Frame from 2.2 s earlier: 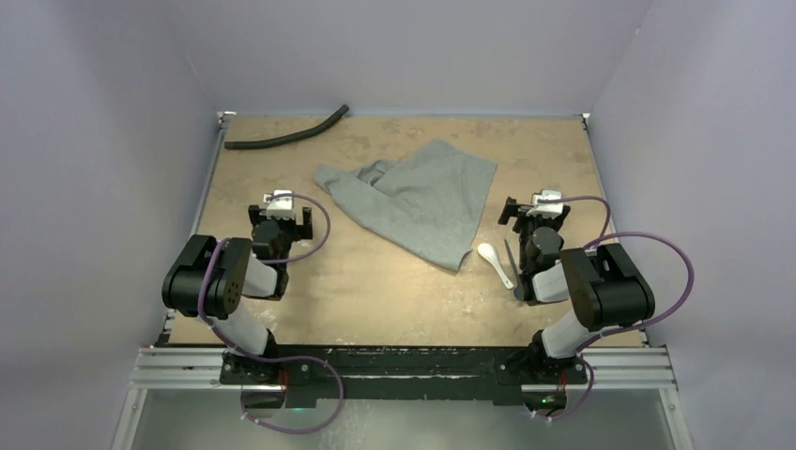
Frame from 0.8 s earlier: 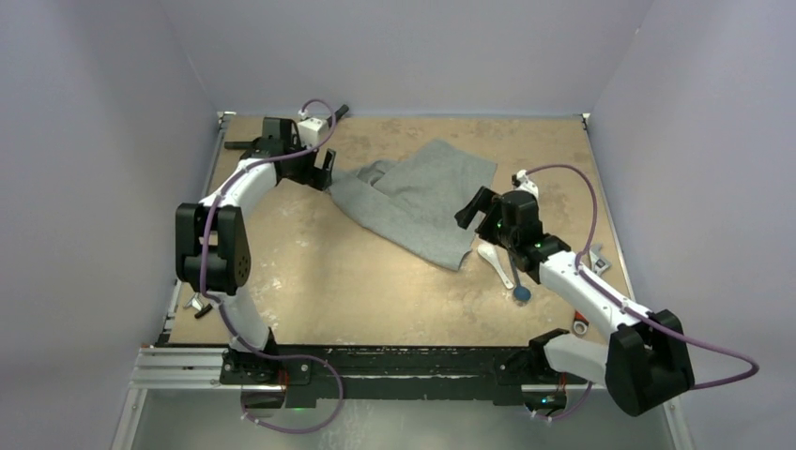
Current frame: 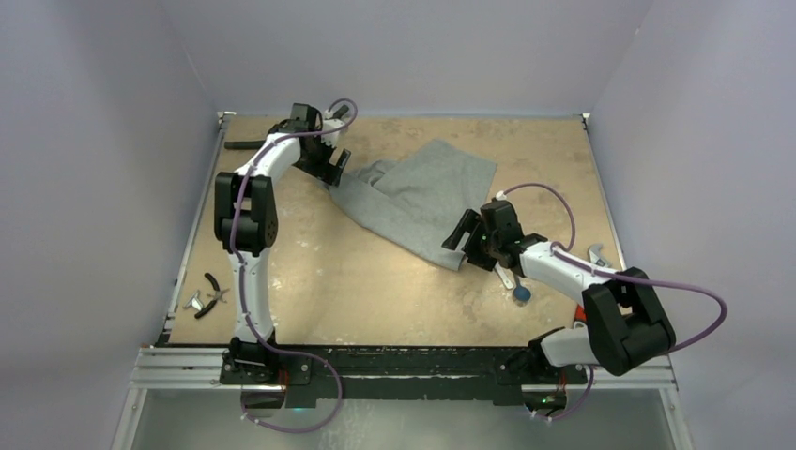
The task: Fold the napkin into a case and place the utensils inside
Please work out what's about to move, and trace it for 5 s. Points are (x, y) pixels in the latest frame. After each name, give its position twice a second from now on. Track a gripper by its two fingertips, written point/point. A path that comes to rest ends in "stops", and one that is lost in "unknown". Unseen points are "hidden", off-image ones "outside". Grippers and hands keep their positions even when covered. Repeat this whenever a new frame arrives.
grey cloth napkin: (420, 200) (420, 200) (420, 199) (417, 196) (408, 185) (378, 135) (367, 136) (378, 192) (371, 224) (371, 224) (385, 216)
robot's left gripper: (312, 171)/(338, 185) (312, 160)/(338, 172) (323, 171)/(332, 175) (324, 169)/(325, 170) (317, 150)/(318, 151) (289, 33)/(291, 34) (277, 38)/(279, 39) (300, 198)/(301, 200) (296, 192)/(310, 217) (323, 182)/(335, 195) (300, 186)/(312, 197)
robot's right gripper: (444, 244)/(467, 258) (445, 240)/(460, 249) (448, 239)/(456, 243) (453, 228)/(453, 229) (461, 201)/(461, 201) (448, 43)/(448, 43) (460, 66)/(460, 66) (433, 230)/(434, 230) (418, 188)/(449, 184) (419, 187)/(426, 186) (441, 179)/(443, 179)

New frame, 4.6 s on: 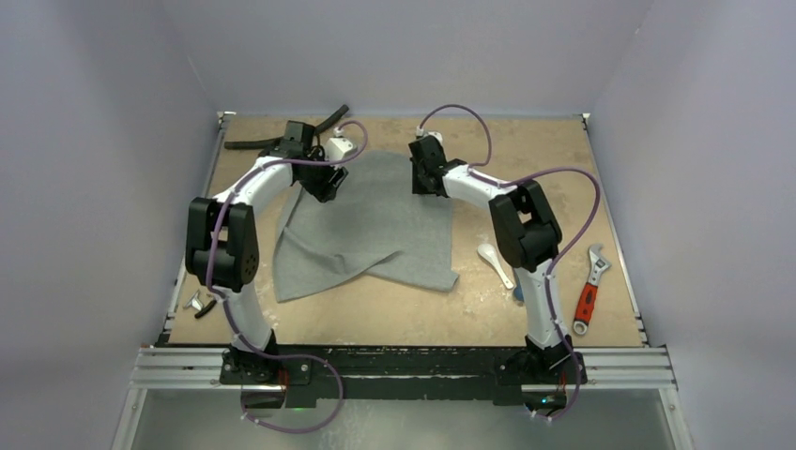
grey cloth napkin: (371, 224) (390, 214) (391, 214) (391, 214) (391, 214) (391, 214) (390, 214) (389, 214) (385, 215) stops
robot's left gripper: (322, 184)/(334, 196) (294, 184)/(304, 194) (305, 167)/(315, 175) (338, 168)/(348, 174) (340, 133)/(351, 137) (343, 143)/(354, 148) (328, 145)/(337, 151) (328, 151)/(329, 152) (311, 152)/(312, 153) (291, 132)/(320, 137) (299, 187)/(318, 210)
robot's right gripper: (419, 188)/(424, 187) (447, 177)/(448, 177) (446, 176)/(448, 177) (445, 181)/(447, 181) (444, 185)/(446, 185) (440, 187)/(442, 188) (439, 188)/(442, 189) (440, 192)/(442, 192) (443, 191)/(445, 191) (435, 184)/(451, 185) (448, 198)/(480, 203)

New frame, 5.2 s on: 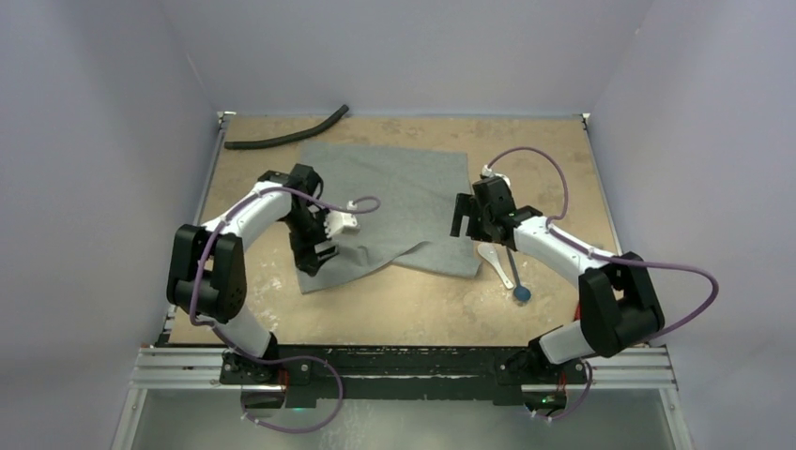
grey cloth napkin: (381, 211) (381, 211) (383, 209) (384, 207) (385, 205) (383, 211) (379, 222) (376, 227) (373, 218) stops
robot's left gripper: (311, 248)/(315, 274) (308, 271)/(308, 298) (313, 264)/(313, 266) (314, 257)/(315, 259) (312, 246)/(312, 247) (286, 224)/(287, 225) (275, 255)/(276, 257) (273, 243)/(274, 245) (283, 184)/(284, 185) (298, 171)/(298, 172) (300, 171)/(302, 172)
robot's right gripper: (454, 230)/(486, 235) (451, 236)/(483, 241) (455, 247)/(486, 253) (450, 260)/(477, 270) (465, 258)/(470, 260) (467, 242)/(467, 242) (465, 264)/(465, 264) (467, 247)/(467, 247) (470, 202)/(470, 202) (463, 197)/(463, 197) (462, 184)/(462, 184)

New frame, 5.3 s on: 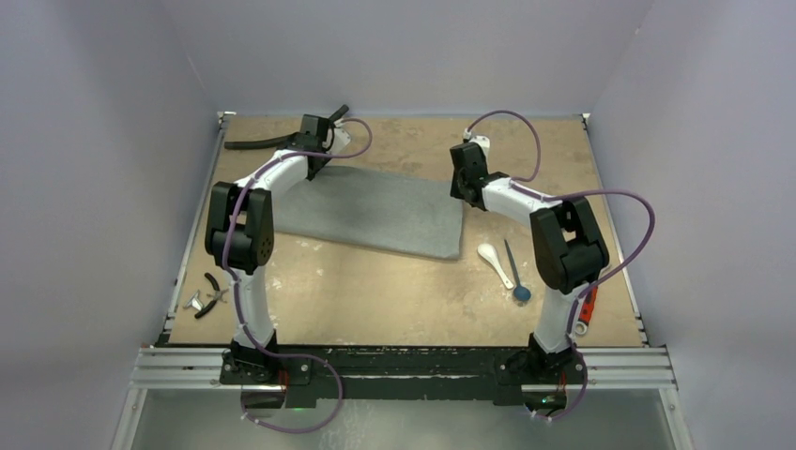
robot's left gripper: (299, 166)/(300, 167) (296, 165)/(299, 169) (287, 140)/(312, 162) (297, 189)/(314, 205) (291, 206)/(306, 222) (289, 208)/(306, 226) (338, 181)/(356, 194) (378, 233)/(389, 239) (373, 236)/(381, 243) stops
robot's right gripper: (462, 189)/(462, 189) (464, 187)/(464, 187) (456, 177)/(478, 181) (426, 222)/(430, 222) (444, 243)/(449, 244) (447, 232)/(461, 234) (417, 239)/(417, 239) (418, 245)/(418, 245) (420, 245)/(420, 245) (395, 232)/(395, 232) (388, 250)/(388, 250)

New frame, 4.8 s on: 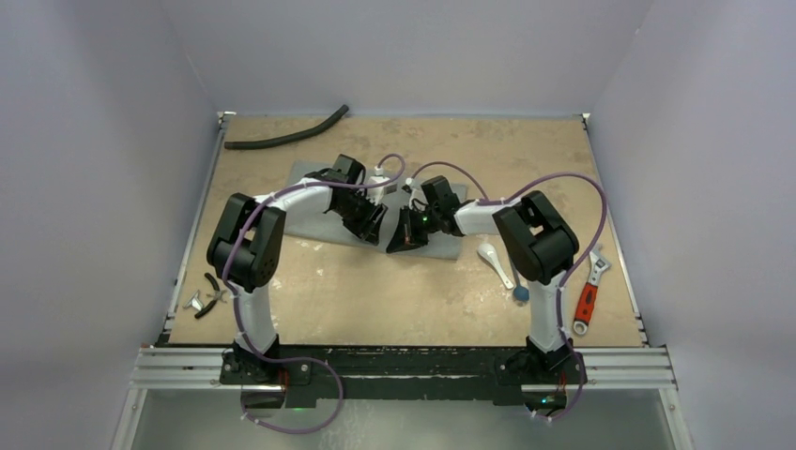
robot's left gripper: (369, 235)/(378, 242) (371, 228)/(380, 235) (382, 245)/(384, 246) (362, 242)/(362, 242) (307, 233)/(308, 234) (274, 229)/(275, 230) (280, 207)/(284, 209) (301, 228)/(303, 229) (301, 228)/(302, 229) (297, 213)/(300, 214) (284, 228)/(287, 229)
robot's right gripper: (388, 250)/(388, 250) (389, 250)/(389, 250) (390, 250)/(390, 250) (391, 251)/(391, 251) (394, 252)/(394, 252) (395, 252)/(395, 252) (401, 241)/(412, 243) (446, 248)/(462, 255) (457, 250)/(474, 259) (459, 247)/(471, 255) (469, 246)/(469, 246)

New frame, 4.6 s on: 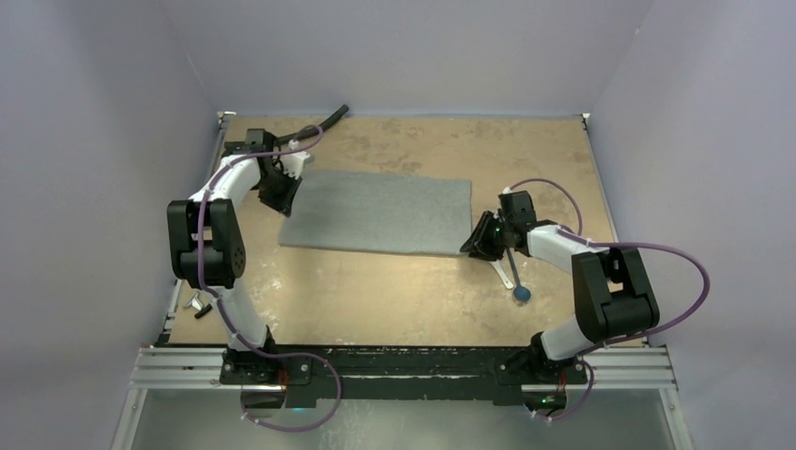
grey cloth napkin: (377, 214) (378, 214) (379, 215) (370, 216) (358, 217) (352, 218) (348, 218) (344, 218) stops
robot's left gripper: (288, 213)/(291, 215) (287, 228)/(289, 229) (304, 240)/(306, 241) (285, 228)/(288, 229) (289, 240)/(292, 240) (290, 240)/(292, 240) (290, 239)/(292, 239) (291, 239)/(292, 239) (291, 239)/(292, 239) (290, 240)/(291, 240) (273, 223)/(274, 223)
robot's right gripper: (462, 248)/(470, 253) (471, 242)/(471, 242) (480, 228)/(480, 228) (411, 210)/(411, 210) (354, 219)/(354, 219) (329, 225)/(329, 225) (312, 228)/(312, 228) (314, 212)/(314, 212) (296, 240)/(296, 240) (292, 253)/(310, 249) (291, 237)/(308, 235)

